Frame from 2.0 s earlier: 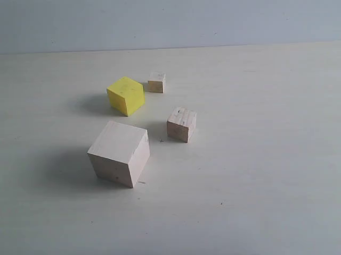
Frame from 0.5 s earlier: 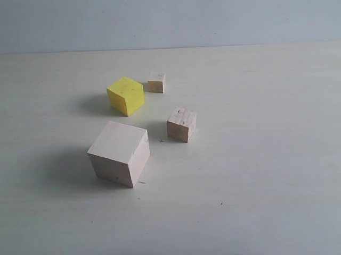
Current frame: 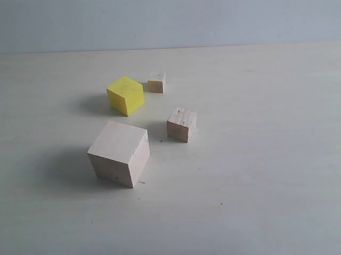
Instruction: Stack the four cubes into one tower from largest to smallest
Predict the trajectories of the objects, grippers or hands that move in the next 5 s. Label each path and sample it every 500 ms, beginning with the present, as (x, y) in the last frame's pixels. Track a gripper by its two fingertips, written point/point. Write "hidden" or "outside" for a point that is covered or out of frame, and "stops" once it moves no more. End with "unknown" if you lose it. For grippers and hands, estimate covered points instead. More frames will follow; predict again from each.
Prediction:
robot's left gripper: outside outside outside (30, 69)/(31, 69) (32, 66)/(32, 66) (47, 136)/(47, 136) (80, 183)/(81, 183) (71, 61)/(78, 63) (98, 52)/(125, 63) (111, 68)/(135, 82) (123, 79)/(146, 93)
robot's right gripper: outside outside outside (332, 67)/(333, 67) (283, 91)/(283, 91) (290, 59)/(290, 59) (294, 83)/(294, 83) (294, 87)/(294, 87) (291, 97)/(291, 97) (289, 112)/(290, 112) (289, 112)/(290, 112)

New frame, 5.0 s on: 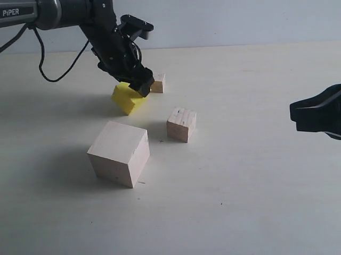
yellow cube: (129, 97) (128, 97) (127, 97) (126, 97) (126, 97) (126, 97) (123, 100) (103, 66) (105, 85) (101, 130) (109, 118)
robot's left gripper: (123, 79)/(146, 93) (121, 81)/(143, 97) (117, 67)/(140, 84) (111, 65)/(139, 89) (113, 62)/(139, 87) (118, 77)/(142, 102) (120, 85)/(136, 102) (93, 54)/(123, 61) (93, 93)/(129, 99) (86, 117)/(124, 119) (96, 104)/(131, 111)
robot's right gripper: (289, 112)/(290, 112) (289, 112)/(290, 112) (289, 113)/(290, 113) (290, 121)/(291, 120) stops

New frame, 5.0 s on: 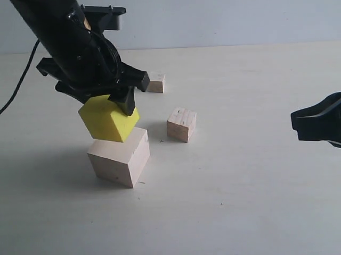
yellow cube: (109, 118) (109, 127) (111, 129) (114, 131) (113, 133) (112, 133) (113, 133) stops
robot's left gripper: (96, 104)/(131, 111) (97, 112)/(130, 122) (102, 112)/(136, 122) (105, 116)/(136, 127) (103, 117)/(136, 127) (99, 123)/(135, 133) (101, 117)/(138, 125) (101, 117)/(138, 122) (96, 113)/(134, 118) (98, 112)/(134, 120) (101, 113)/(137, 121)

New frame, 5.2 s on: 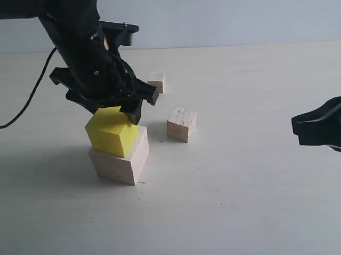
yellow cube: (112, 131) (112, 129) (112, 129) (112, 129) (112, 129) (112, 129) (112, 129) (115, 126) (124, 116) (128, 111) (128, 110)
large wooden cube: (119, 151) (119, 151) (119, 151) (119, 151) (119, 151) (119, 151) (119, 151) (121, 149) (129, 139) (133, 133) (133, 133)
robot's left gripper: (101, 112)/(137, 121) (78, 94)/(115, 104) (69, 94)/(78, 97) (50, 168)/(50, 168) (81, 185)/(81, 185) (89, 179)/(89, 179) (102, 173)/(102, 173) (114, 173)/(114, 173) (127, 160)/(127, 160) (133, 151)/(133, 151) (142, 155)/(142, 155)
robot's right gripper: (291, 126)/(292, 126) (291, 126)/(292, 126) (290, 127)/(290, 127) (290, 125)/(290, 125) (290, 125)/(290, 125) (289, 123)/(290, 123) (289, 118)/(289, 118) stops

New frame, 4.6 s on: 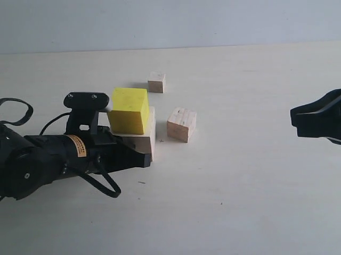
robot's left gripper: (134, 153)/(134, 153) (142, 154)/(143, 154) (144, 150)/(145, 150) (142, 156)/(142, 156) (136, 156)/(136, 156) (130, 151)/(130, 151) (132, 152)/(132, 152) (135, 149)/(136, 149) (139, 146)/(140, 146) (140, 144)/(141, 144) (141, 141)/(142, 142)

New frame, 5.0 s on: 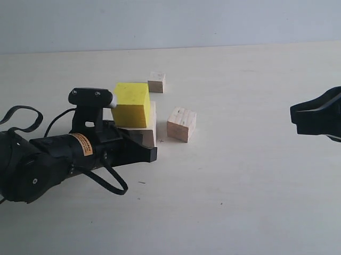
robot's left gripper: (141, 141)/(142, 142) (141, 141)/(142, 141) (142, 139)/(142, 139) (138, 146)/(138, 146) (122, 145)/(123, 145) (49, 62)/(50, 62) (11, 36)/(11, 36) (23, 69)/(23, 69) (24, 72)/(24, 72) stops
robot's right gripper: (290, 115)/(290, 115) (290, 115)/(290, 115) (290, 115)/(290, 115) (290, 115)/(290, 115) (287, 113)/(288, 113) (251, 85)/(251, 85) (221, 93)/(222, 92) (191, 133)/(197, 107) (181, 122)/(195, 96) (176, 124)/(190, 100) (176, 136)/(190, 114)

